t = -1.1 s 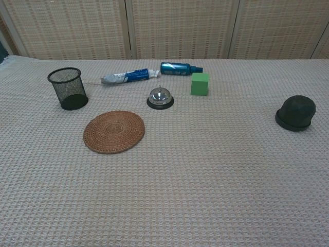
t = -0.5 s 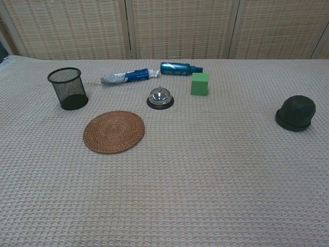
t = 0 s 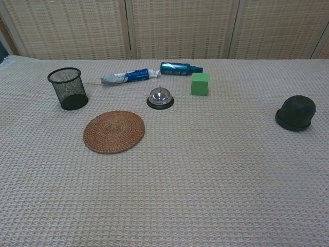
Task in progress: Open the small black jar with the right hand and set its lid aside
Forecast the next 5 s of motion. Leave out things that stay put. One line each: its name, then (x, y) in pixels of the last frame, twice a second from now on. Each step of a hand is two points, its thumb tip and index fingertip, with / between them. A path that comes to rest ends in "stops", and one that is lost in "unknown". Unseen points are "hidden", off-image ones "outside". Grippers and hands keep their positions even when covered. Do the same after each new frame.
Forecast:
black dome-shaped lid: (297, 112) (297, 112) (297, 112) (297, 110) (299, 92) (305, 50) (325, 85) (328, 83) (318, 62) (309, 104) (297, 117)
round black jar base: (293, 119) (293, 119) (293, 119) (293, 118) (294, 100) (296, 58) (324, 92) (328, 91) (310, 69) (304, 112) (294, 126)
five-fingered robot hand: outside outside (306, 126)/(291, 93) (300, 126)/(286, 98) (299, 108)/(289, 79) (300, 74)/(295, 36) outside outside (312, 80)/(307, 40) (308, 123)/(297, 92) (298, 133)/(285, 104)

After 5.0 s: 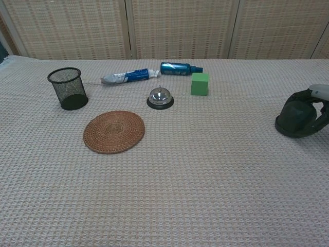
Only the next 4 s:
black dome-shaped lid: (297, 117) (301, 121) (299, 120) (299, 120) (298, 114) (313, 119) (328, 139) (328, 154) (328, 153)
five-fingered robot hand: (298, 133)/(285, 104) (301, 139)/(285, 114) (304, 137)/(284, 98) (309, 130)/(288, 92) (309, 121)/(291, 92) (319, 126)/(310, 100) (328, 135)/(327, 108) outside outside

